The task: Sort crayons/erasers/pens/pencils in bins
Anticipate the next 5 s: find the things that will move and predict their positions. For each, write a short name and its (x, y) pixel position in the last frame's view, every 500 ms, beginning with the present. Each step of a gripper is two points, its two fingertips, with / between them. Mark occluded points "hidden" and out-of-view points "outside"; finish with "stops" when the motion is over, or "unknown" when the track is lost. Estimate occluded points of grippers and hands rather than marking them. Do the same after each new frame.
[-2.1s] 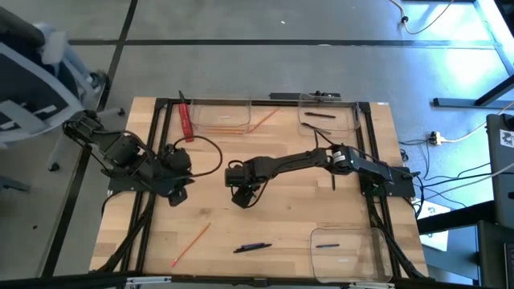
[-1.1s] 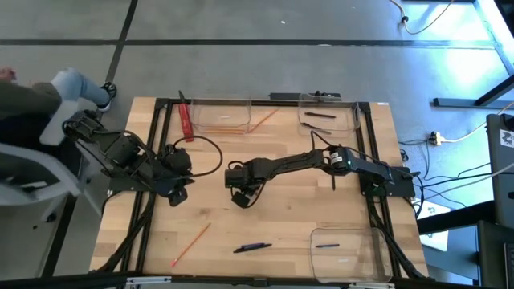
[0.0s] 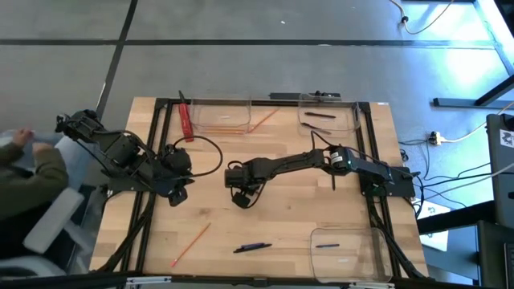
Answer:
robot's left gripper: (192, 176)/(194, 181) (193, 175)/(194, 180) (193, 174)/(195, 179) (197, 174)/(198, 180) (201, 177)/(203, 182) (203, 181)/(205, 186) (207, 185)/(209, 190) (207, 185)/(209, 190) (209, 186)/(211, 191) (210, 191)/(211, 197) (209, 198)/(210, 203)
robot's right gripper: (248, 190)/(249, 189) (248, 186)/(249, 184) (253, 184)/(254, 183) (263, 182)/(264, 180) (278, 182)/(278, 180) (296, 195)/(296, 193) (321, 202)/(321, 200) (349, 235)/(349, 233) (341, 254)/(341, 252) (343, 251)/(343, 249) (343, 250)/(343, 248)

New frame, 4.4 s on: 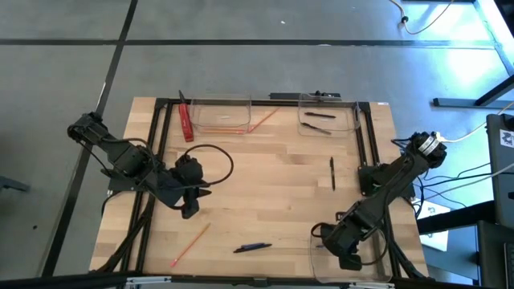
robot's left gripper: (210, 187)/(211, 193) (209, 198)/(210, 203) (210, 199)/(211, 205) (210, 199)/(211, 205) (211, 194)/(212, 200) (184, 178)/(187, 182) (174, 171)/(179, 174) (178, 180)/(182, 182) (184, 179)/(188, 180) (186, 172)/(190, 173) (185, 172)/(189, 173)
robot's right gripper: (343, 251)/(343, 250) (343, 250)/(343, 248) (342, 250)/(342, 247) (342, 250)/(342, 247) (340, 254)/(340, 253) (317, 244)/(317, 244) (285, 207)/(285, 205) (276, 193)/(276, 192) (274, 188)/(274, 187) (273, 183)/(273, 181) (273, 182)/(272, 180)

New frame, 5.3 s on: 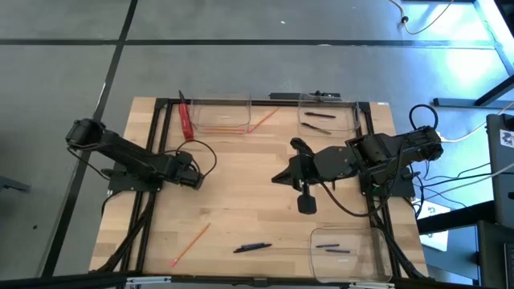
blue crayon: hidden hidden hidden hidden (227, 185) (234, 186) (238, 189) (237, 193) stops
robot's left gripper: (185, 173)/(189, 175) (188, 174)/(190, 175) (189, 175)/(190, 175) (201, 180)/(201, 180) (224, 183)/(224, 183) (240, 185)/(240, 185) (242, 188)/(242, 188) (241, 192)/(241, 192) stops
robot's right gripper: (273, 182)/(273, 180) (273, 182)/(273, 180) (273, 182)/(273, 180) (274, 182)/(274, 180) (275, 182)/(275, 180) (277, 182)/(278, 173) (264, 192)/(263, 182) (251, 193)/(249, 184) (245, 192)/(242, 183) stops

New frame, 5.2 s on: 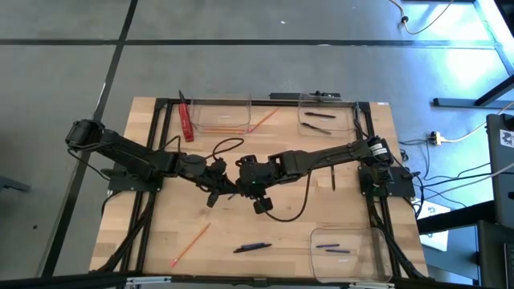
blue crayon: (236, 193) (236, 193) (235, 193) (235, 193) (235, 193) (245, 188) (267, 199) (290, 214) (298, 209) (309, 206) (329, 212)
robot's left gripper: (240, 192)/(240, 192) (240, 192)/(240, 192) (240, 192)/(240, 192) (240, 191)/(240, 192) (238, 190)/(238, 195) (235, 187)/(235, 192) (225, 183)/(224, 190) (224, 183)/(222, 190) (230, 185)/(227, 192) (232, 185)/(230, 192) (233, 181)/(232, 188)
robot's right gripper: (243, 192)/(241, 186) (243, 190)/(242, 188) (243, 190)/(242, 189) (243, 190)/(242, 188) (243, 190)/(242, 188) (248, 186)/(248, 184) (274, 198)/(274, 196) (298, 226)/(298, 224) (309, 227)/(309, 226) (320, 195)/(320, 193) (335, 212)/(336, 210)

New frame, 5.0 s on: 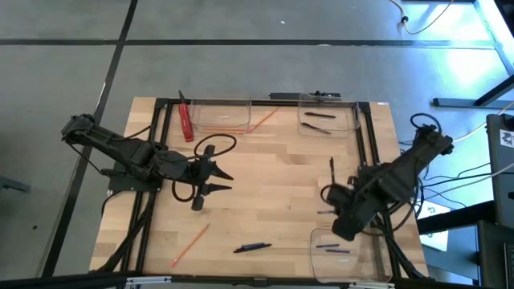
blue crayon: (329, 212) (331, 231) (329, 234) hidden hidden hidden (340, 233) stops
robot's left gripper: (233, 181)/(232, 188) (233, 181)/(232, 188) (233, 181)/(231, 188) (233, 181)/(231, 188) (232, 181)/(231, 188) (214, 189)/(214, 195) (188, 219)/(191, 224) (179, 252)/(182, 257) (177, 257)/(180, 262) (175, 256)/(178, 261) (172, 260)/(176, 265)
robot's right gripper: (335, 212)/(336, 210) (335, 232)/(335, 230) (333, 235)/(334, 233) (335, 235)/(336, 234) (335, 238)/(338, 232) (330, 241)/(333, 235) (309, 231)/(309, 223) (303, 220)/(302, 209) (304, 226)/(302, 214) (302, 221)/(299, 210) (302, 221)/(299, 210)

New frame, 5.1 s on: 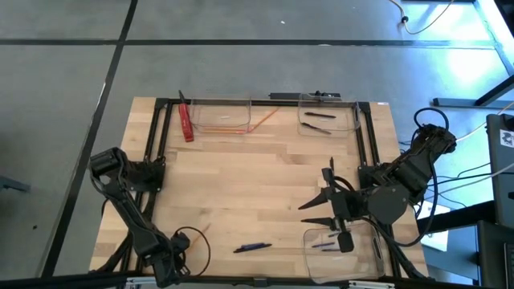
orange pencil: (191, 245) (192, 248) (193, 246) (196, 239) (204, 211) (214, 159) (214, 134) (214, 110) (223, 110) (224, 114) (224, 114)
robot's left gripper: (173, 261)/(177, 266) (172, 261)/(176, 266) (174, 261)/(174, 261) (181, 256)/(182, 257) (191, 228)/(191, 229) (206, 170)/(206, 170) (208, 121)/(208, 121) (200, 112)/(200, 112) (203, 115)/(203, 115) stops
robot's right gripper: (302, 221)/(299, 210) (301, 220)/(299, 209) (301, 220)/(299, 209) (301, 220)/(299, 209) (301, 220)/(299, 209) (292, 192)/(292, 181) (281, 155)/(284, 145) (280, 130)/(283, 121) (281, 119)/(285, 111) stops

